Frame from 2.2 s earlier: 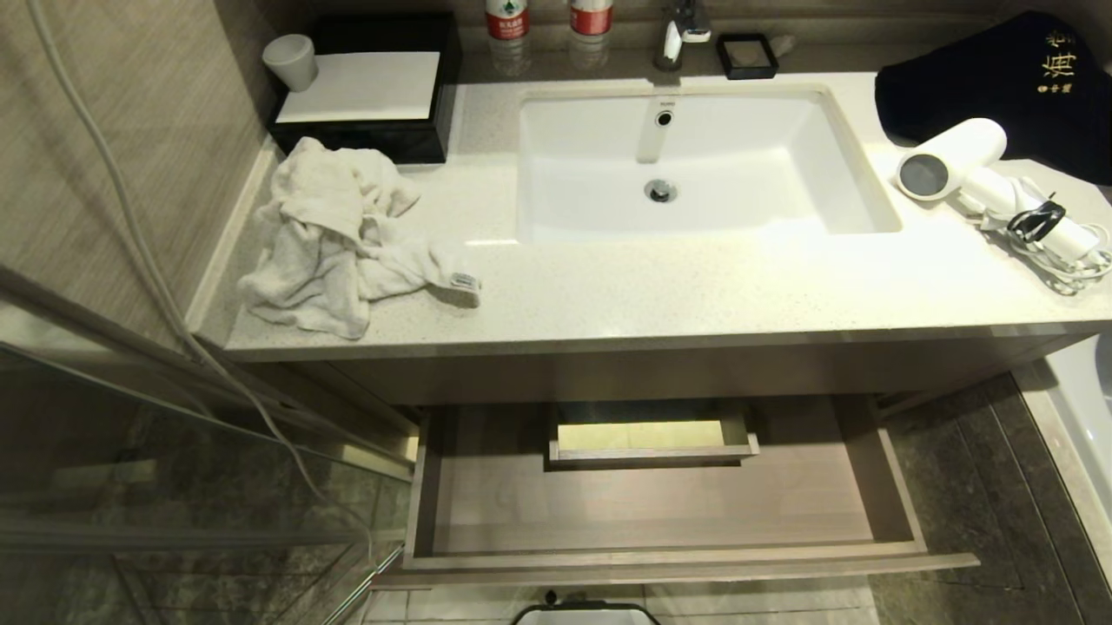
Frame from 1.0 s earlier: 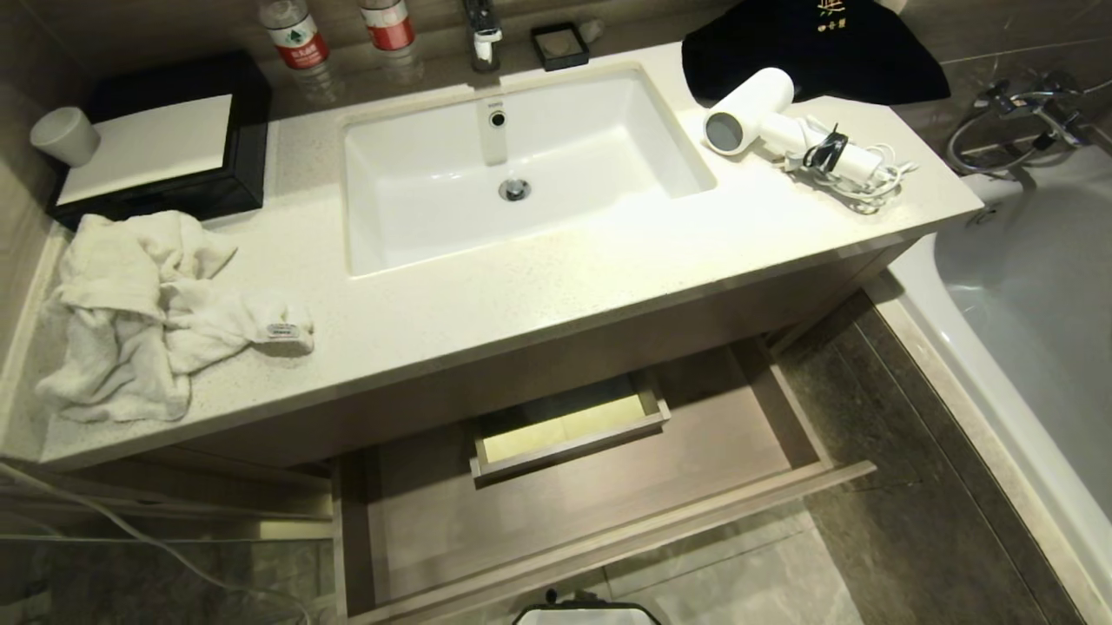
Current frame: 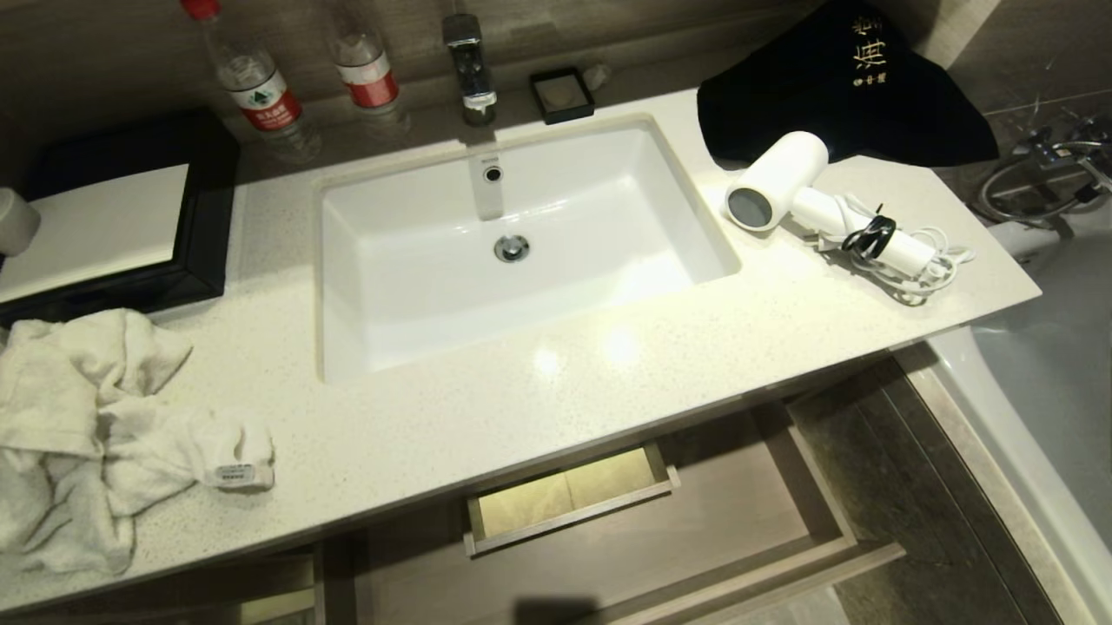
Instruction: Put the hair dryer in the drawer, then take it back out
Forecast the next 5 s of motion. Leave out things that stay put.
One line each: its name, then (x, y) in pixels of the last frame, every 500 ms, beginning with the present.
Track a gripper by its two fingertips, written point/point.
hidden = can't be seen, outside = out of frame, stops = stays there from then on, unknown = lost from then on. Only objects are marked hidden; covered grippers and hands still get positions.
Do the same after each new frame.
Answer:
white hair dryer: (832, 215) (854, 265) (870, 300) stops
wooden vanity drawer: (591, 535) (614, 577) (650, 608) stops
robot's right gripper: outside outside outside outside outside (1103, 397)/(1105, 396) (993, 386)/(1034, 347) (949, 407)/(987, 335) (928, 385)/(972, 314) (893, 372)/(931, 303) (876, 372)/(912, 307)

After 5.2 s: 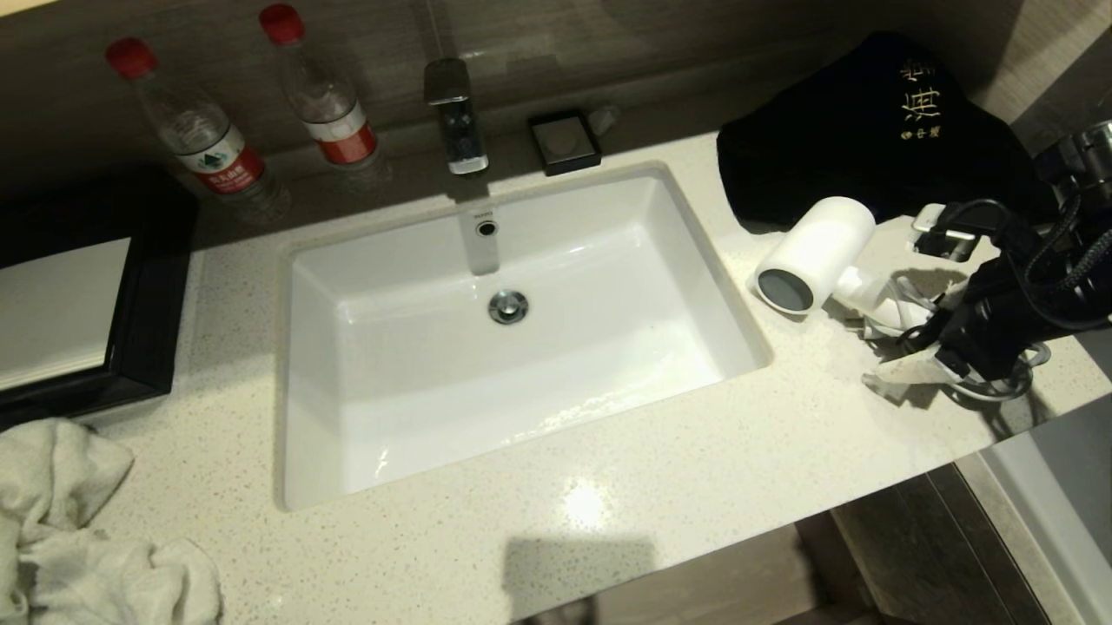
white hair dryer: (876, 297) (879, 303) (902, 311) (950, 307) (990, 283) (1017, 283) (1030, 286) (1042, 291) (1053, 300) (1062, 311) (1057, 317)
wooden vanity drawer: (650, 608) (650, 608) (650, 608) (647, 605) (600, 560) (589, 520) (586, 487) (583, 453) (582, 437) (582, 428) (582, 424)
robot's right gripper: (875, 374)/(910, 311) (884, 361)/(901, 329) (916, 359)/(936, 323) (973, 365)/(997, 324) (1009, 338)/(1042, 301) (1042, 358)/(1080, 322) (1066, 368)/(1106, 333) (1087, 383)/outside (1109, 399)/outside outside (1108, 410)/outside

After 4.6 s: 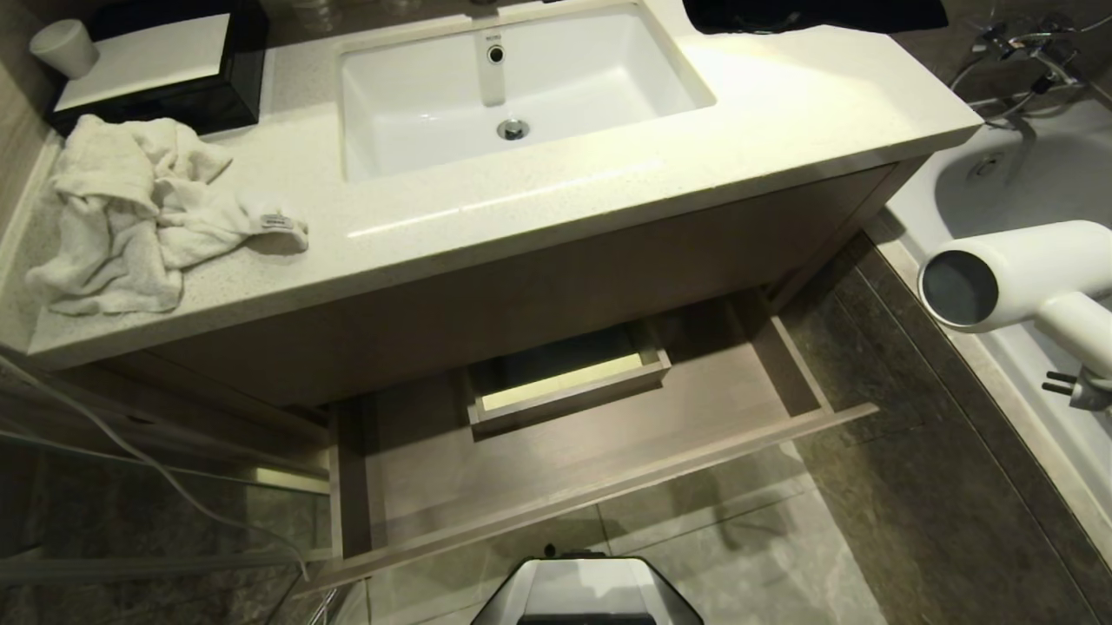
white hair dryer: (1062, 312) (1056, 318) (1048, 326) (1039, 328) (1028, 328) (1001, 315) (943, 299) (882, 312) (844, 312) (812, 311) (795, 306)
wooden vanity drawer: (582, 427) (582, 423) (580, 418) (577, 411) (573, 404) stops
robot's right gripper: outside (1106, 411)/outside (1097, 418)/outside (1089, 424)/outside (1073, 415)/outside (1043, 390)/(1089, 360) (963, 329)/(1002, 308) (894, 337)/(924, 318) (848, 325)/(874, 309) (816, 329)/(839, 313) (800, 322)/(822, 304)

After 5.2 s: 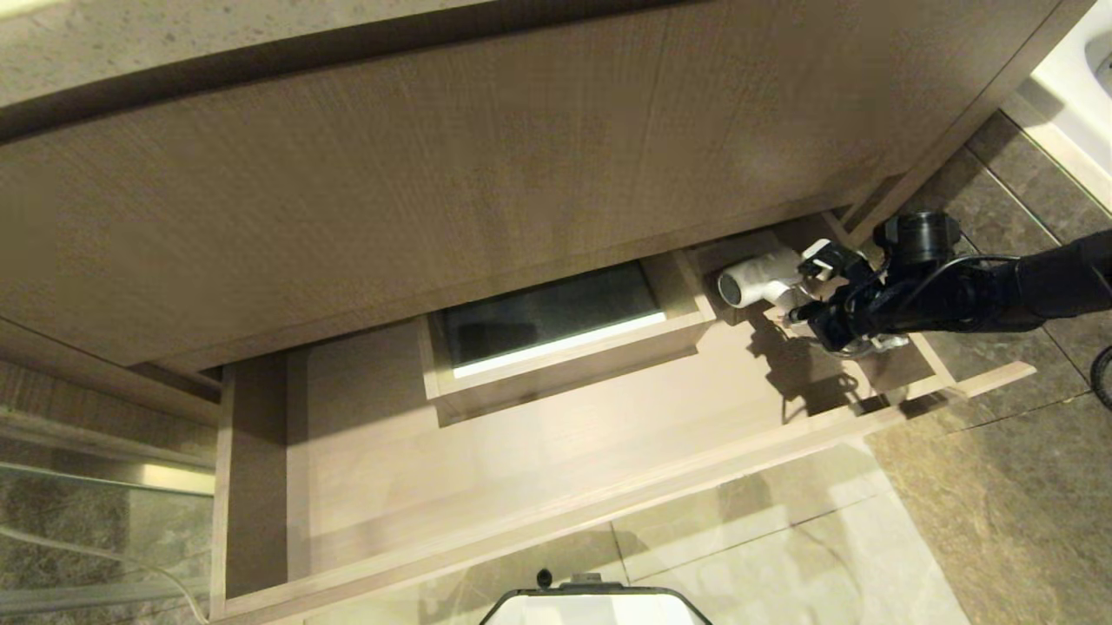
white hair dryer: (789, 304) (782, 304) (781, 317) (780, 326) (780, 326) (780, 326) (780, 326) (780, 326) (780, 326) hidden hidden
wooden vanity drawer: (570, 404) (570, 404) (570, 404) (570, 404) (570, 404) (570, 404) (570, 404) (570, 404) (566, 392) (557, 362) (547, 332)
robot's right gripper: (795, 322)/(816, 303) (788, 324)/(809, 304) (788, 339)/(820, 309) (822, 317)/(874, 282) (989, 347)/(992, 345) (1071, 516)/(1073, 514) (1013, 504)/(1015, 502) (970, 465)/(972, 464) (946, 432)/(948, 431) (926, 375)/(928, 374) (888, 287)/(890, 286)

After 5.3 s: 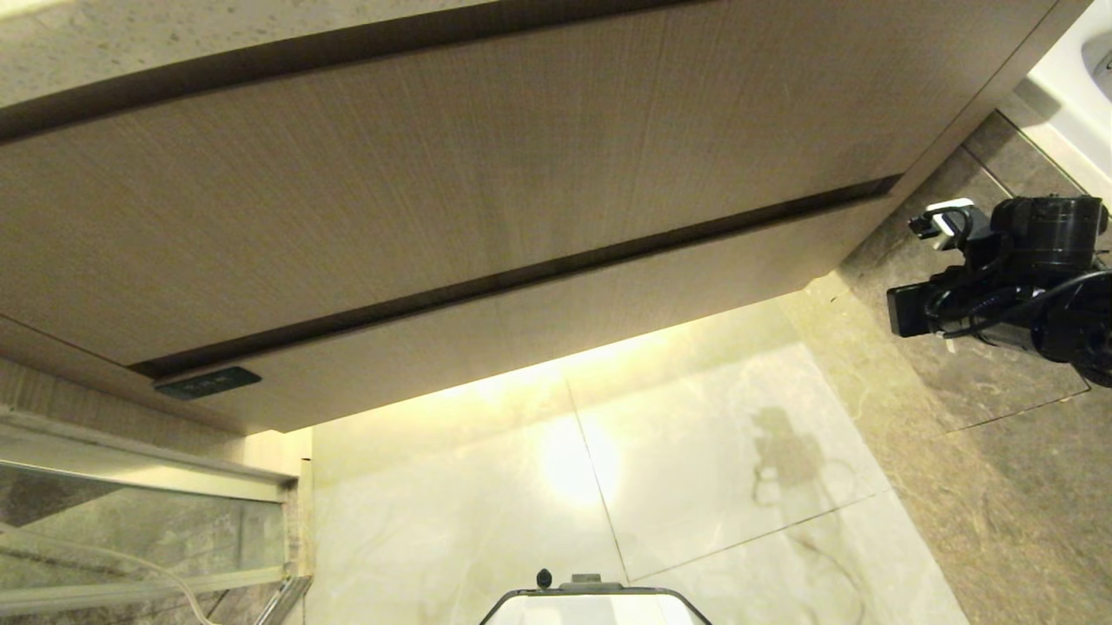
wooden vanity drawer: (542, 316) (541, 312) (540, 311) (540, 311) (540, 311) (540, 311) (540, 311) (654, 314) (676, 316) (691, 318) (692, 318)
robot's right gripper: (892, 291)/(894, 290) (939, 304)/(942, 304) (1085, 417)/(1088, 416) outside outside outside outside outside outside outside outside

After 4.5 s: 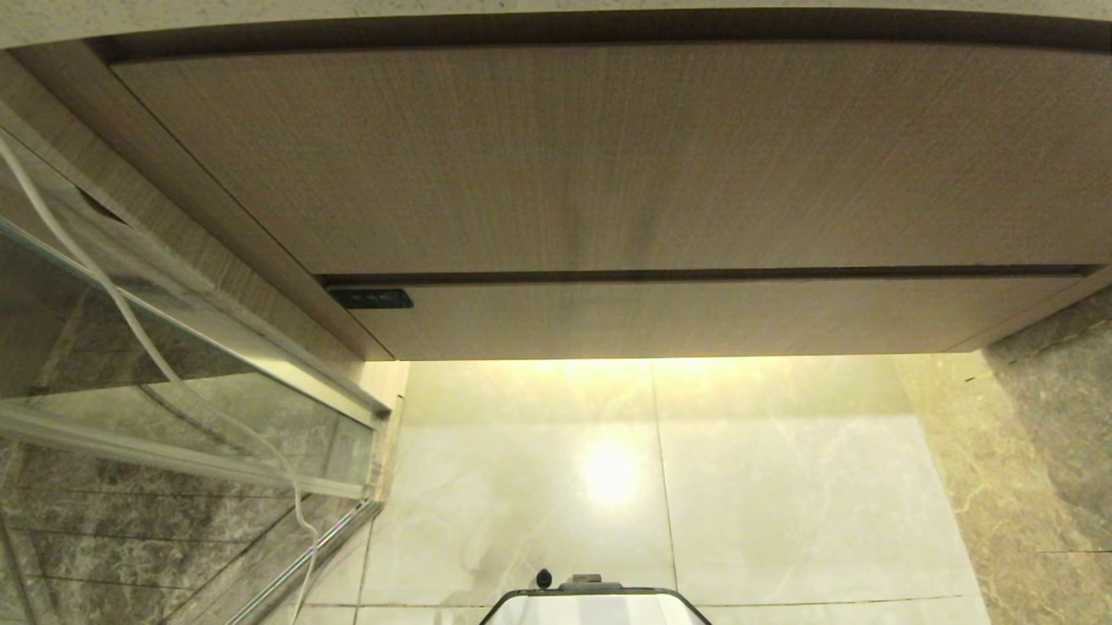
robot's right gripper: outside (1106, 390)/(1106, 388) (889, 395)/(904, 385) (789, 405)/(826, 357) (749, 417)/(764, 337) (761, 404)/(771, 318) (761, 379)/(773, 294) (770, 377)/(784, 293) (757, 362)/(776, 281) (745, 354)/(766, 276) (735, 343)/(758, 268)

